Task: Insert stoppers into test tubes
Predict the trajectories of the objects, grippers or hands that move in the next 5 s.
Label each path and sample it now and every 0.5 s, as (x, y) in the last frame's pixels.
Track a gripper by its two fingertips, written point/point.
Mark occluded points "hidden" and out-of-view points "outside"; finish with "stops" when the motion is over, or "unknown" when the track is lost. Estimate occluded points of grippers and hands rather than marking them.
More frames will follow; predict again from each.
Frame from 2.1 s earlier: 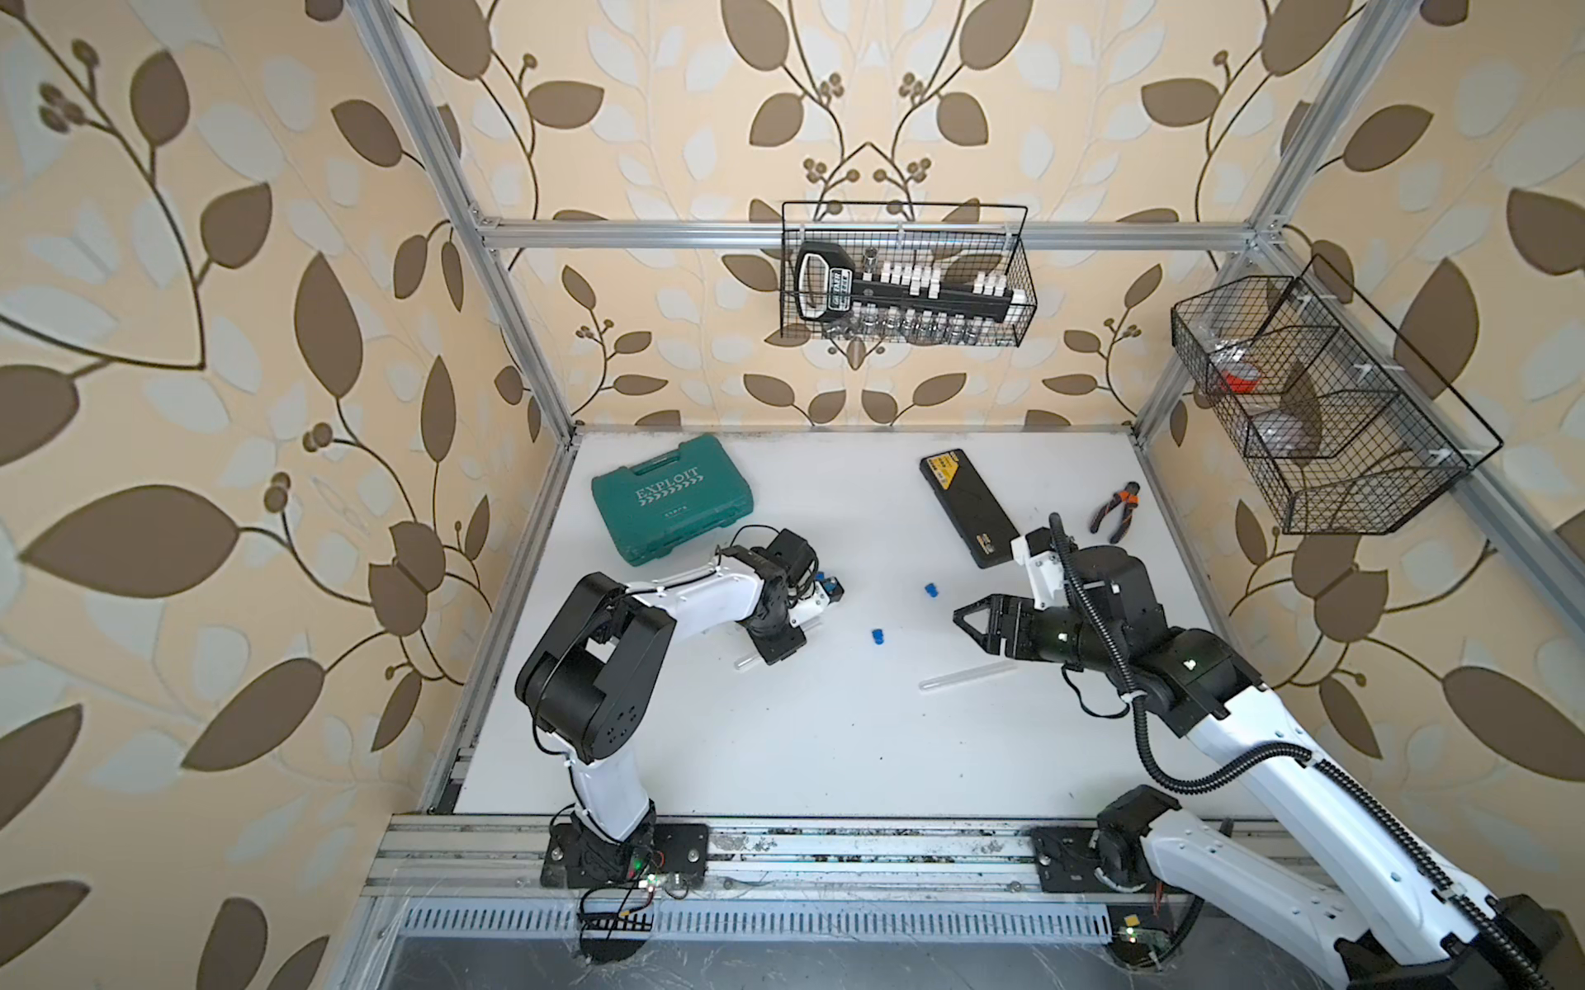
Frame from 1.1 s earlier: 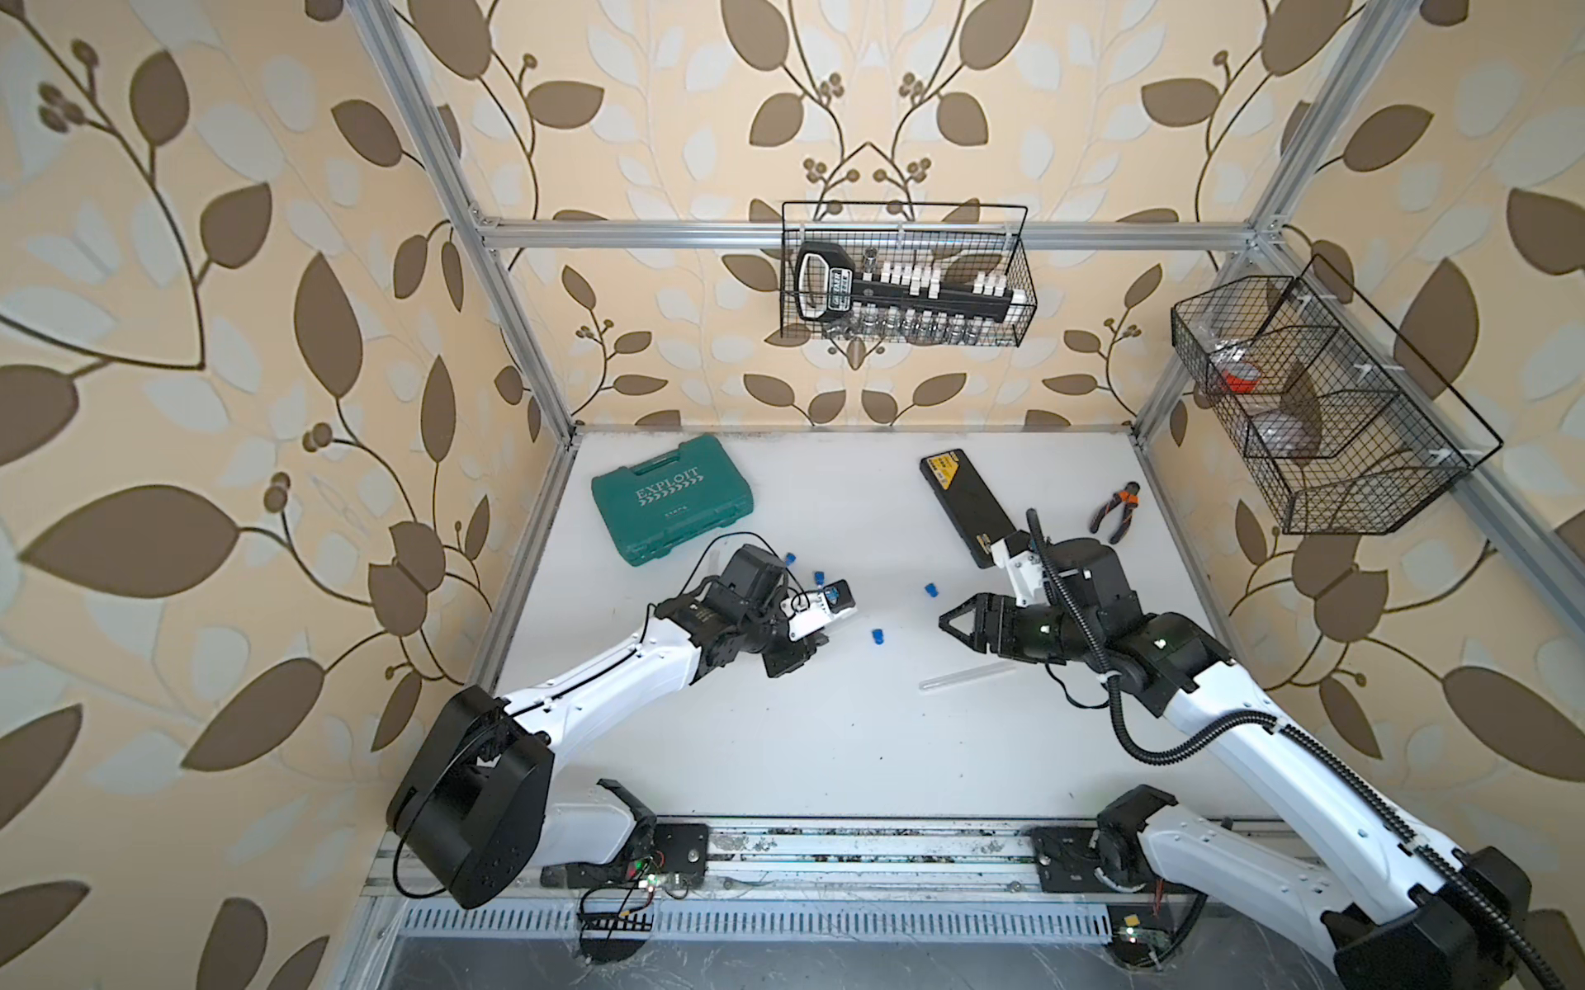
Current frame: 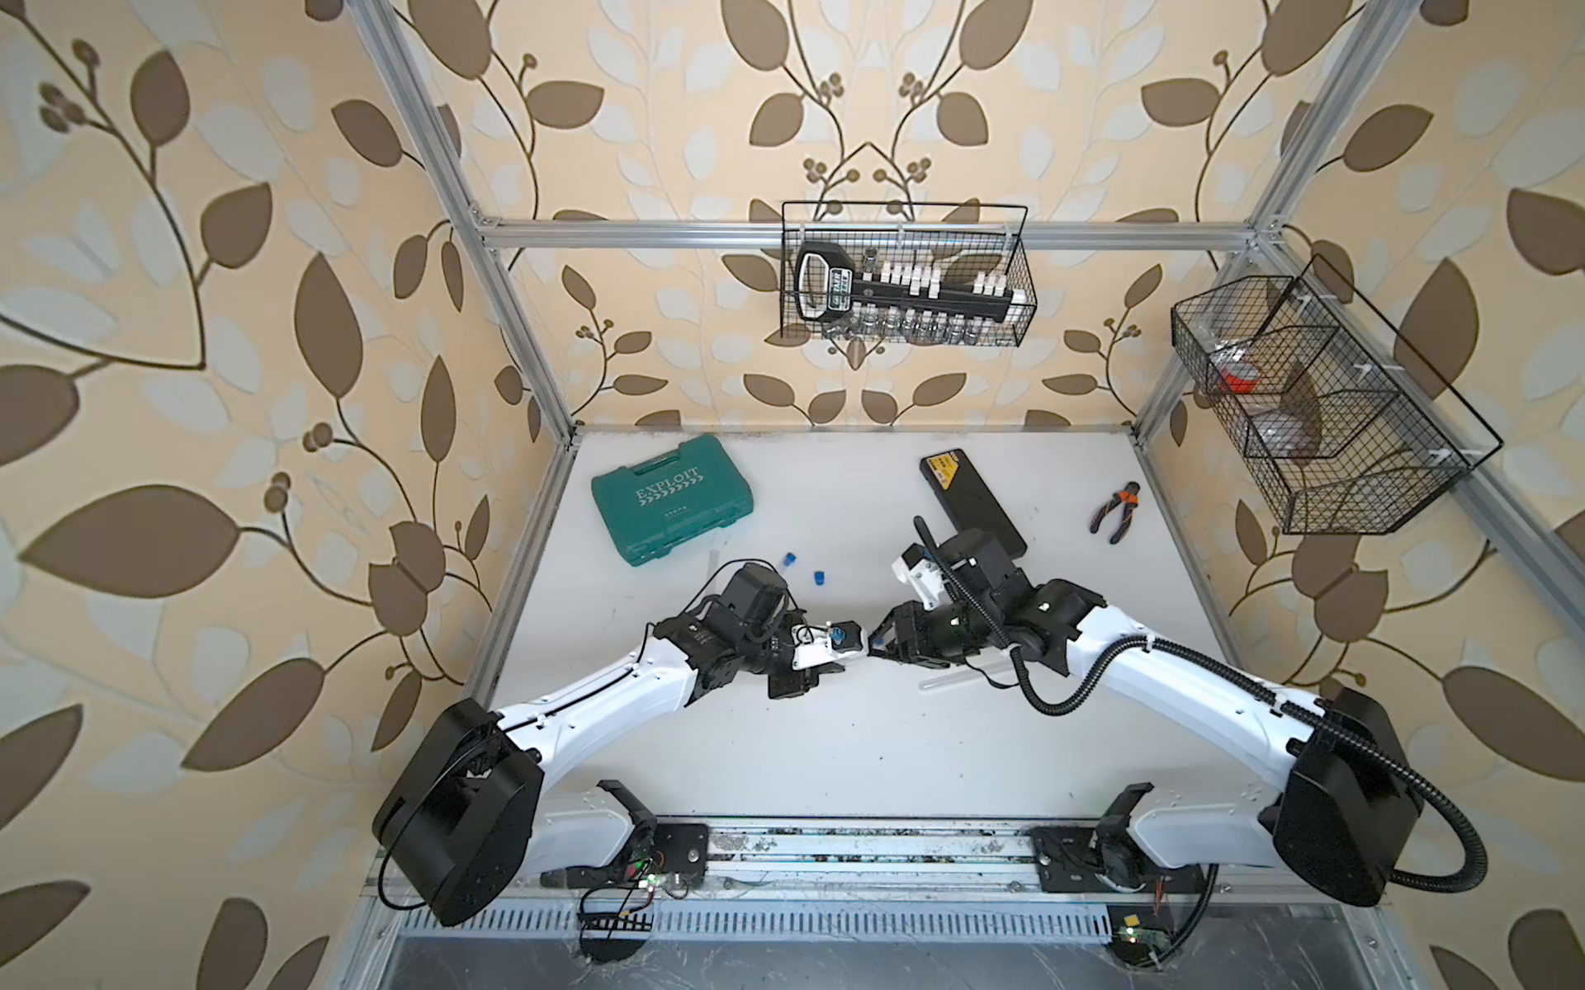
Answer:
clear test tube: (822, 656) (822, 656) (822, 656) (822, 656) (815, 660) (813, 659) (812, 658) (805, 624) (760, 556) stops
robot's left gripper: (840, 660)/(840, 665) (841, 661)/(841, 667) (841, 661)/(841, 667) (840, 656)/(840, 671) (833, 658)/(834, 678) (834, 657)/(834, 665) (835, 658)/(835, 664) (824, 629)/(826, 635) (757, 569)/(762, 571) stops
robot's right gripper: (865, 647)/(884, 652) (861, 651)/(874, 654) (861, 654)/(871, 656) (861, 654)/(866, 654) (866, 644)/(869, 645) (867, 645)/(871, 646) (863, 644)/(877, 648) (921, 583)/(950, 583) (950, 579)/(983, 563) (932, 588)/(961, 580) (921, 577)/(945, 571)

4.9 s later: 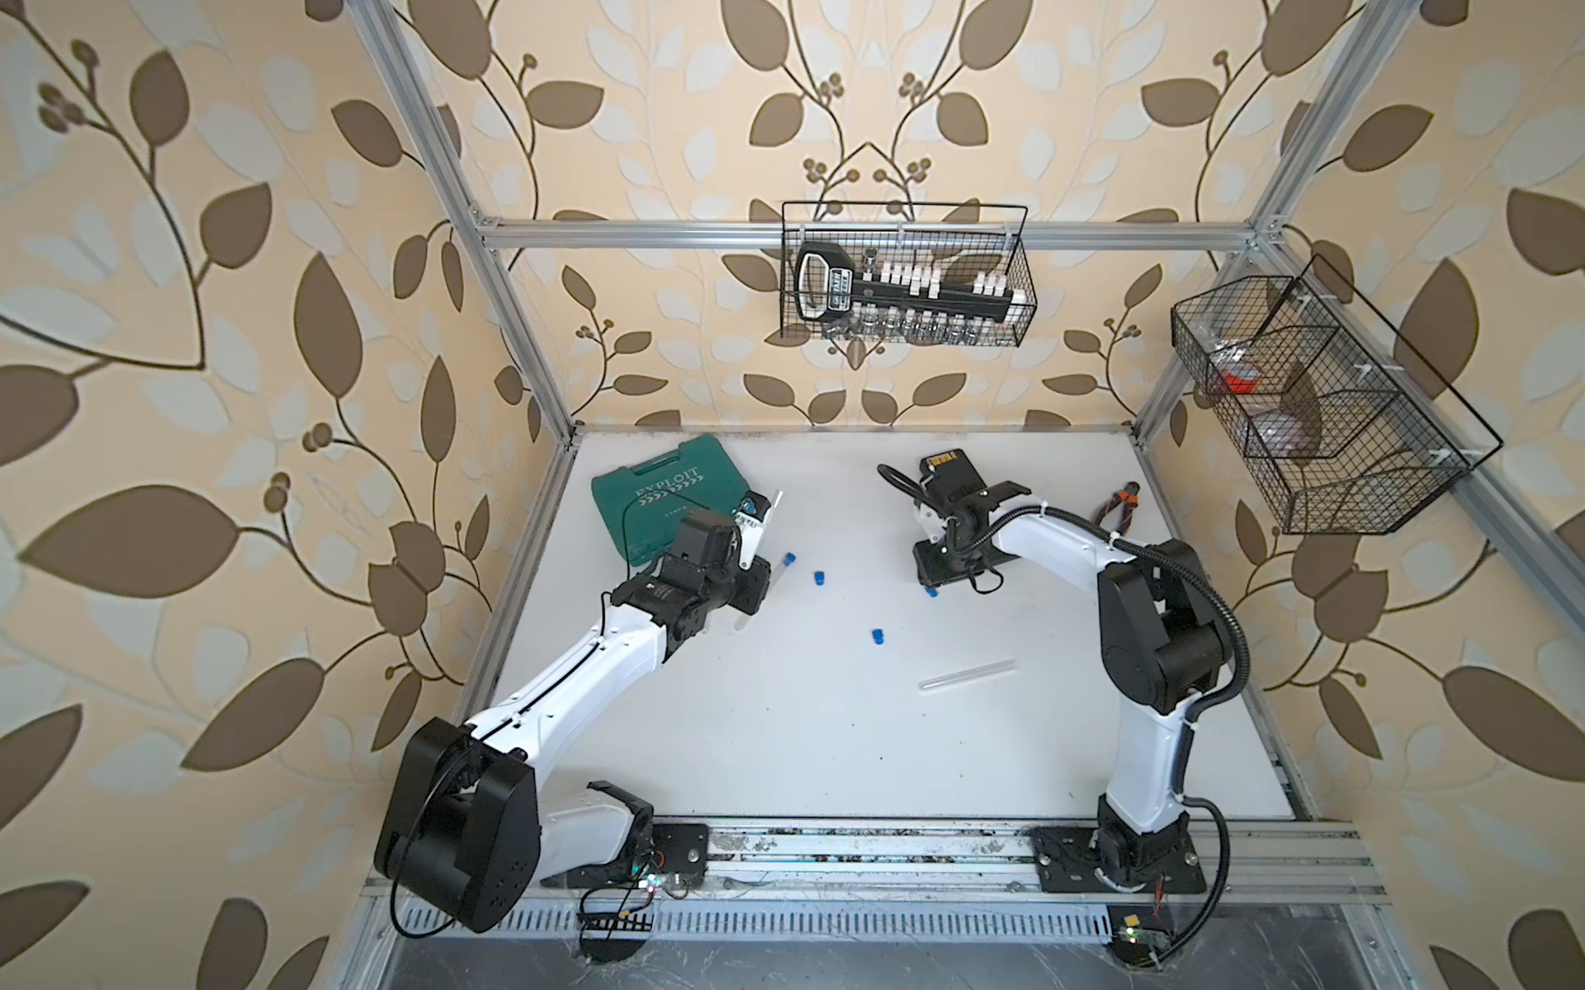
robot's right gripper: (922, 580)/(947, 573) (926, 589)/(937, 586) (926, 591)/(938, 588) (926, 595)/(943, 589) (930, 603)/(947, 595) (934, 602)/(945, 596) (933, 602)/(942, 597) (935, 605)/(945, 604) (932, 609)/(944, 609) (926, 613)/(952, 611) (936, 591)/(957, 575)

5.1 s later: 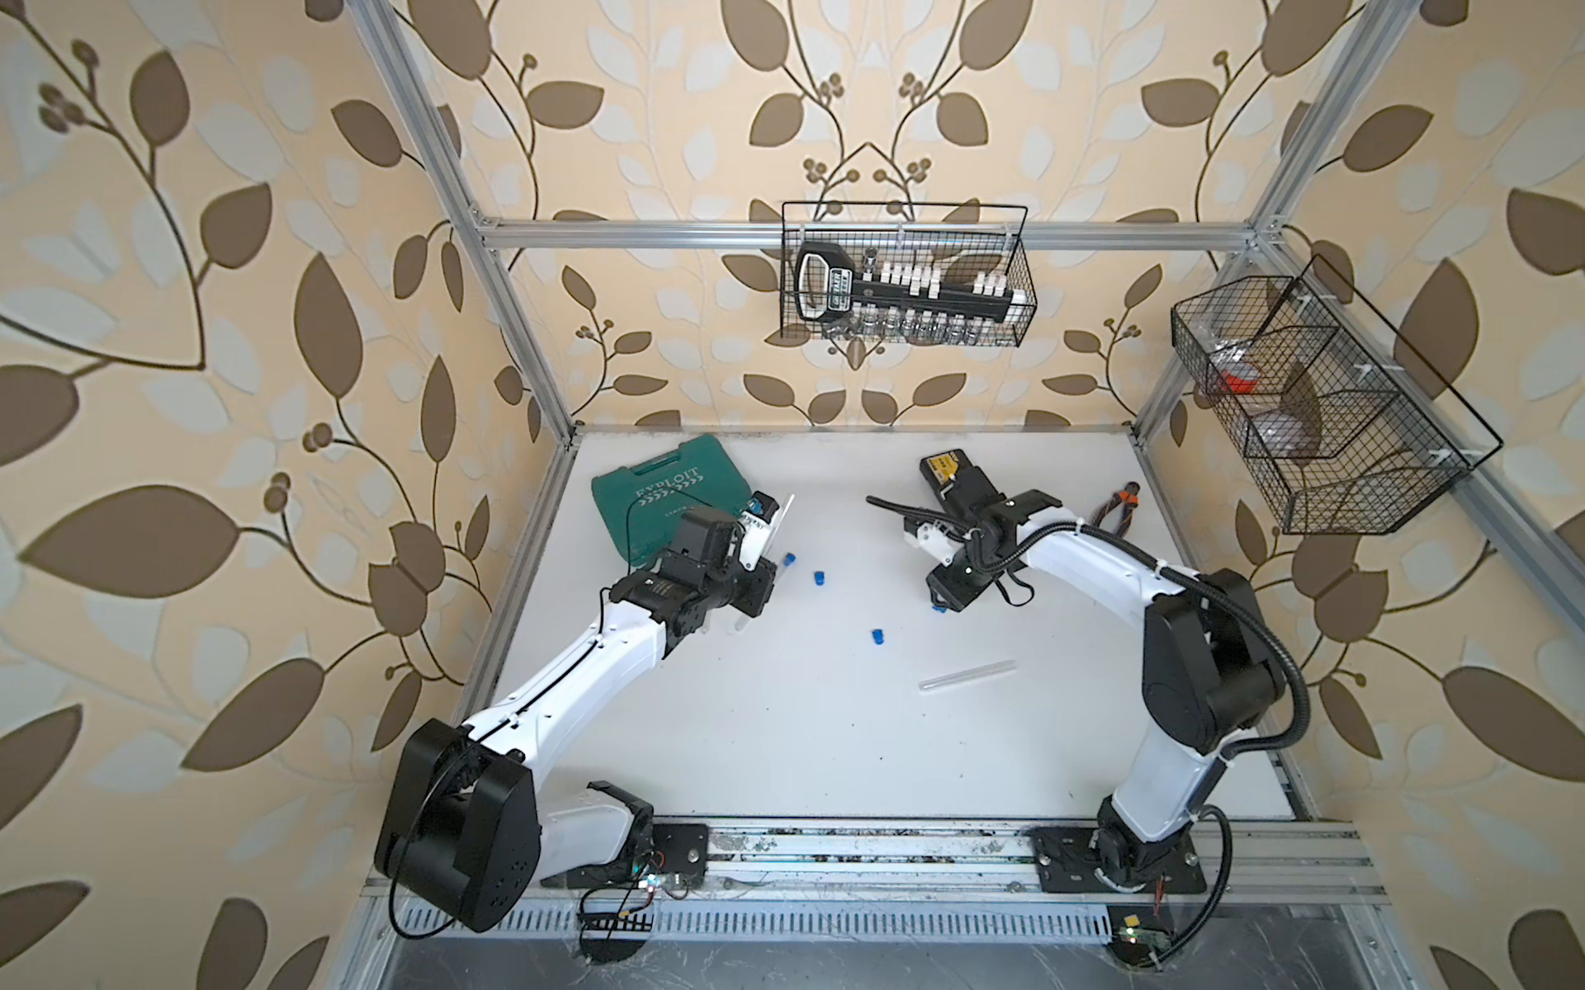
robot's right gripper: (935, 602)/(954, 584) (935, 619)/(950, 602) (932, 614)/(942, 603) (934, 605)/(938, 602) (931, 595)/(936, 595) (933, 617)/(937, 621) (931, 634)/(937, 641) (924, 626)/(938, 644) (943, 565)/(964, 587) (929, 566)/(946, 545) (938, 637)/(934, 611)

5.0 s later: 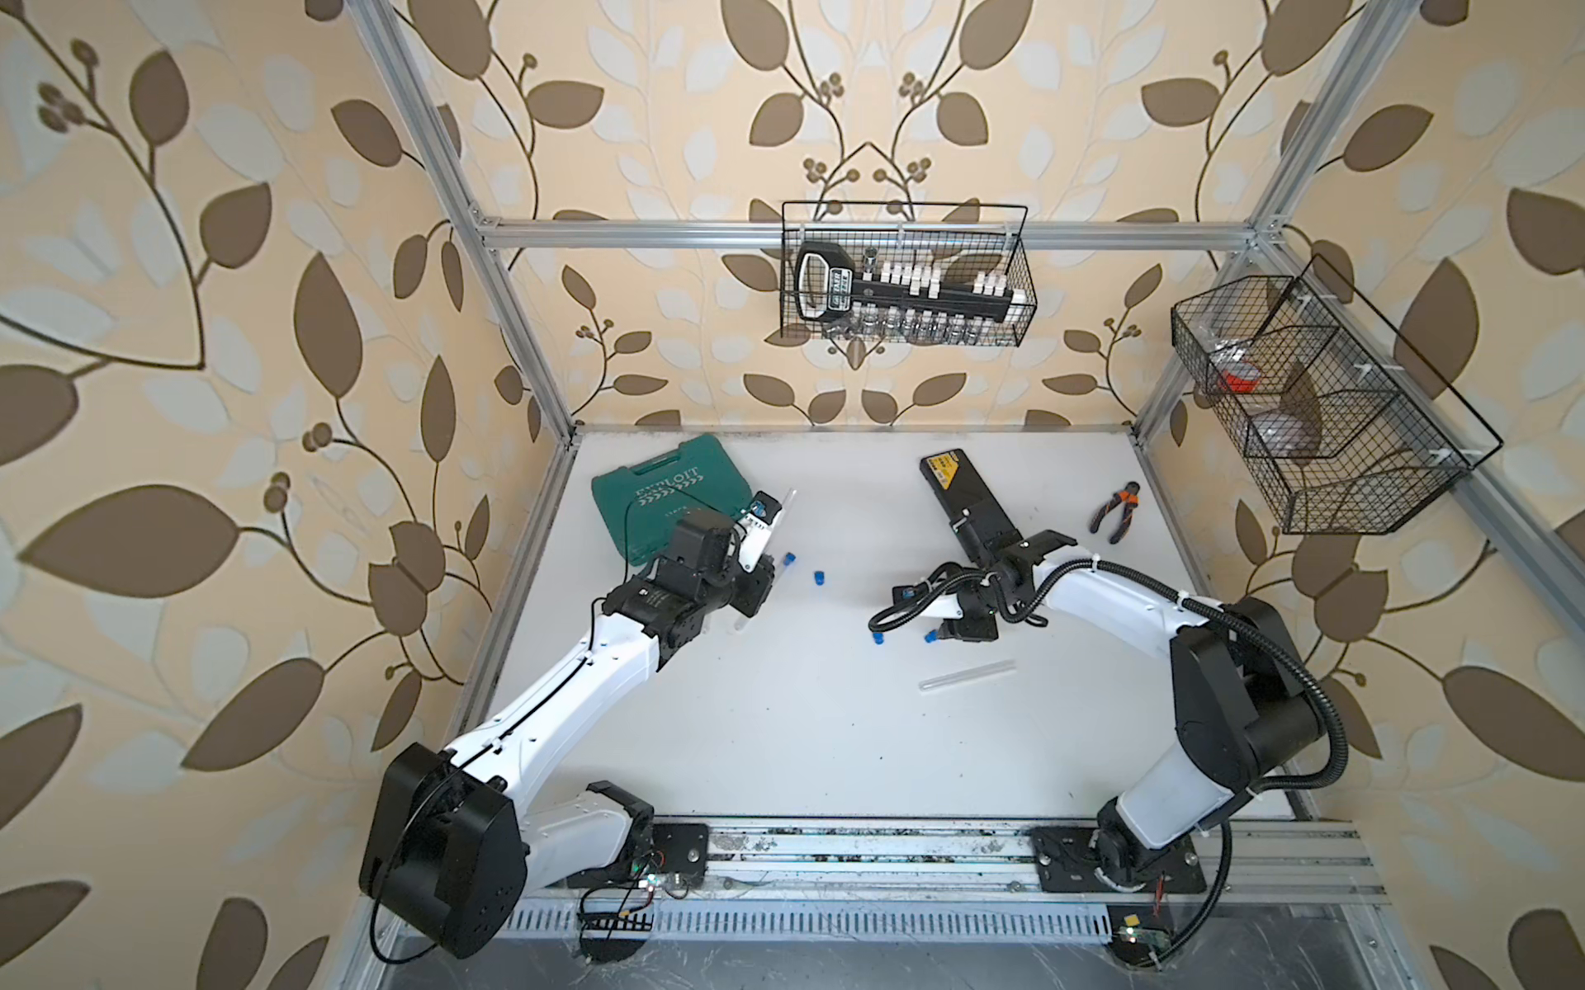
clear test tube: (763, 540) (765, 542) (765, 542) (767, 542) (768, 542) (768, 542) (778, 577) (802, 618) (825, 653) stops
small blue stopper: (931, 636) (931, 636) (931, 636) (931, 636) (931, 636) (929, 631) (924, 589) (908, 614) (894, 651) (887, 656) (884, 661)
robot's left gripper: (764, 557)/(769, 561) (768, 558)/(772, 561) (771, 559)/(775, 562) (773, 560)/(777, 563) (773, 560)/(777, 563) (773, 559)/(777, 562) (776, 583)/(780, 587) (810, 646)/(811, 652) stops
robot's right gripper: (938, 637)/(934, 611) (936, 646)/(931, 622) (934, 643)/(930, 628) (935, 642)/(932, 631) (934, 642)/(932, 632) (931, 637)/(930, 631) (926, 598)/(926, 593) (919, 619)/(920, 615) (897, 661)/(898, 657) stops

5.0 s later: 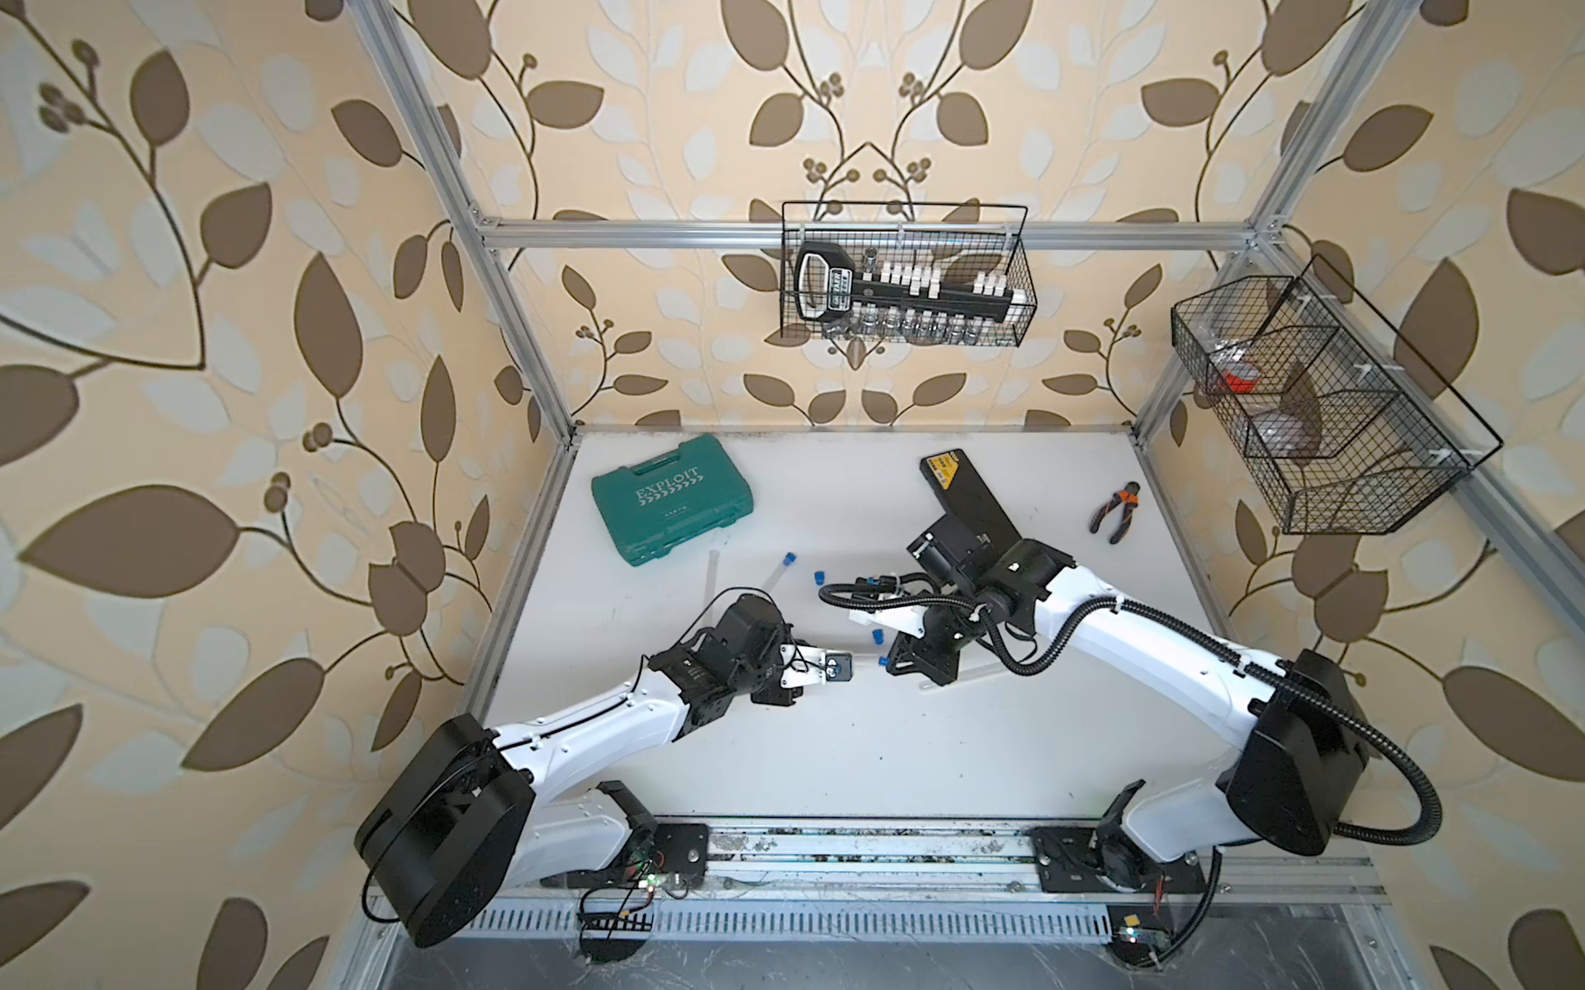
clear test tube: (827, 653) (827, 655) (827, 659) (825, 663) (817, 666) (815, 673) (812, 688) (847, 738) (857, 653) (865, 643) (874, 632)
small blue stopper: (884, 661) (883, 663) (881, 669) (877, 671) (872, 673) (869, 681) (864, 698) (901, 767) (916, 641) (912, 613) (907, 586)
robot's left gripper: (812, 652)/(812, 658) (814, 653)/(814, 659) (811, 656)/(811, 662) (806, 646)/(806, 652) (802, 648)/(802, 654) (802, 656)/(801, 662) (800, 670)/(799, 676) (842, 700)/(840, 705) (868, 643)/(870, 649) (891, 616)/(895, 622) (898, 616)/(901, 622)
robot's right gripper: (890, 669)/(890, 666) (889, 670)/(890, 666) (887, 680)/(888, 676) (879, 678)/(880, 674) (872, 680)/(873, 676) (868, 686)/(869, 683) (863, 704)/(864, 700) (795, 631)/(806, 598) (943, 530)/(963, 528) (929, 546)/(930, 568) (915, 555)/(916, 577)

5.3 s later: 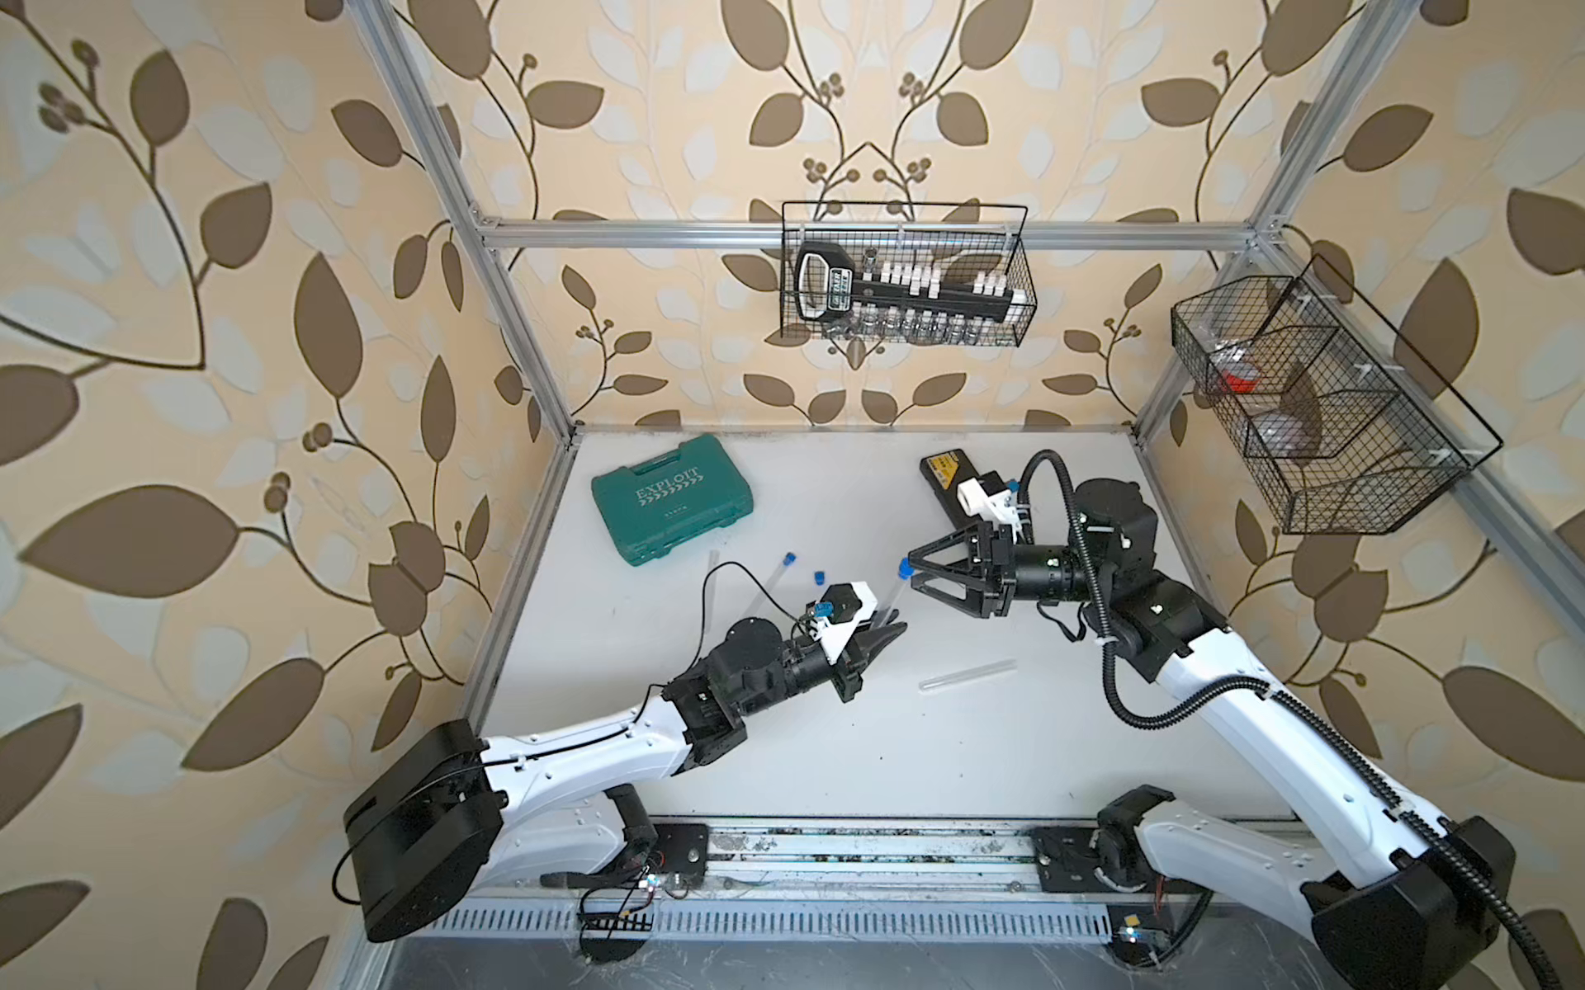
clear test tube: (879, 626) (881, 623) (842, 609) (801, 610) (791, 613) stops
small blue stopper: (904, 569) (916, 571) (877, 561) (829, 566) hidden hidden hidden hidden (807, 569) hidden hidden
robot's left gripper: (898, 615)/(902, 621) (894, 624)/(898, 629) (846, 642)/(850, 647) (781, 625)/(786, 629) (776, 625)/(781, 628) (779, 626)/(783, 628) (773, 624)/(779, 626) (771, 621)/(780, 625) (768, 613)/(784, 620) (775, 563)/(794, 569) (872, 644)/(889, 657)
robot's right gripper: (910, 560)/(912, 582) (909, 569)/(913, 591) (974, 527)/(982, 543) (983, 554)/(1004, 568) (983, 567)/(1004, 580) (983, 572)/(1003, 584) (983, 573)/(1003, 584) (984, 576)/(1003, 586) (983, 576)/(1003, 585) (985, 580)/(1005, 589) (1023, 584)/(1055, 591)

